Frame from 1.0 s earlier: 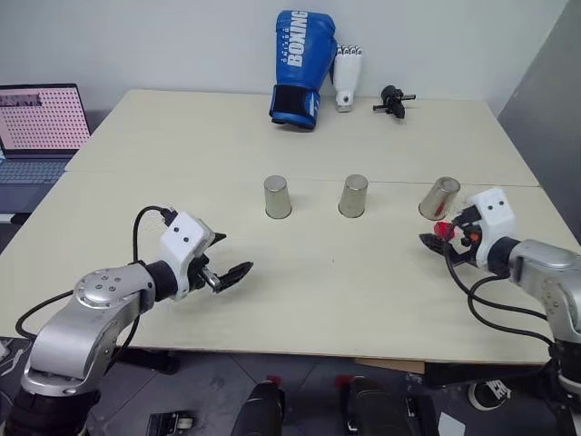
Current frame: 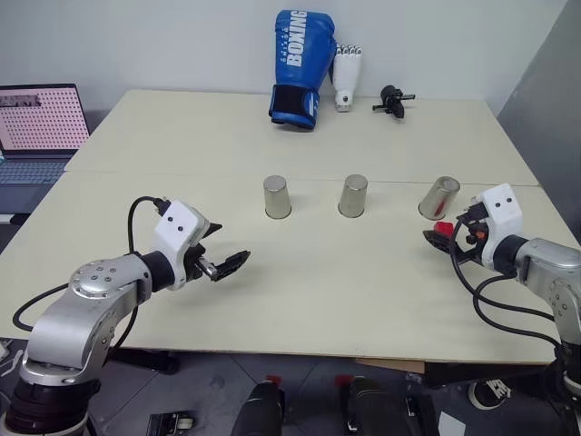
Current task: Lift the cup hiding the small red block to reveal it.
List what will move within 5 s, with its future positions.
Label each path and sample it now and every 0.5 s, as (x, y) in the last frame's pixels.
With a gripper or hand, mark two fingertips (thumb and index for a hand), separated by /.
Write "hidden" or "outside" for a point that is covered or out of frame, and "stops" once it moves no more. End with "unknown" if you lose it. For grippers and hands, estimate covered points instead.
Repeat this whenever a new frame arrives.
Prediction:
small red block: (444, 230) hidden hidden hidden hidden hidden hidden hidden hidden hidden (351, 204)
metal cup: (439, 198) (442, 203) (446, 209) (450, 214) (450, 214) (369, 177) (358, 197) (356, 196) (353, 196) (362, 191) (380, 185)
metal cup: (353, 196) (353, 196) (353, 196) (353, 196) (353, 196) (409, 199) (415, 197) (415, 197) (415, 197) (415, 197) hidden
left gripper: (250, 253)/(222, 226) (249, 250)/(222, 223) (248, 247)/(221, 220) (248, 243)/(221, 216) (248, 244)/(220, 216) (248, 244)/(221, 216) (247, 246)/(220, 218) (263, 246)/(236, 218) (285, 246)/(258, 219) stops
right gripper: (423, 233)/(457, 216) (422, 231)/(456, 215) (420, 230)/(454, 214) (418, 230)/(453, 213) (418, 229)/(453, 214) (418, 228)/(453, 213) (418, 227)/(452, 212) (387, 217)/(417, 202) (351, 204)/(376, 191) (346, 191)/(369, 180) (365, 178)/(390, 168)
hand on the left: outside outside outside (466, 205)/(431, 224) (466, 204)/(432, 221) (380, 186)/(354, 182) (379, 187)/(339, 178) outside outside outside outside
hand on the right: outside outside outside (570, 159)/(567, 173) (366, 183)/(345, 183) (414, 186)/(397, 200) (412, 178)/(380, 178) outside outside outside outside

